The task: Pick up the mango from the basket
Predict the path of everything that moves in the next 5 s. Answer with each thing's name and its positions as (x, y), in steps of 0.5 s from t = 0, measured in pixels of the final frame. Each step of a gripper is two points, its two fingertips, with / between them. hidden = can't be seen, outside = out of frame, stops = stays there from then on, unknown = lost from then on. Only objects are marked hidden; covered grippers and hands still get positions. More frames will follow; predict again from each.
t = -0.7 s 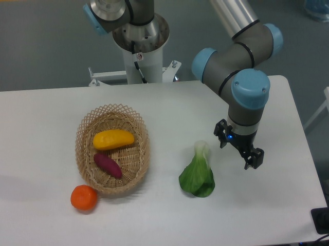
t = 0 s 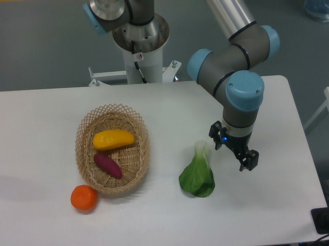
yellow mango: (114, 139) (114, 139) (114, 139) (114, 139) (114, 139) (114, 139) (114, 139) (113, 140) (113, 142) (124, 144) (150, 149)
gripper: (242, 168)/(219, 148) (226, 175)/(201, 158) (189, 173)/(168, 153) (138, 165)/(124, 143) (123, 152)/(112, 130) (122, 149)/(111, 127) (121, 147)/(110, 125) (117, 144)/(111, 132) (118, 146)/(112, 136) (128, 148)/(121, 138) (159, 154)/(150, 144)

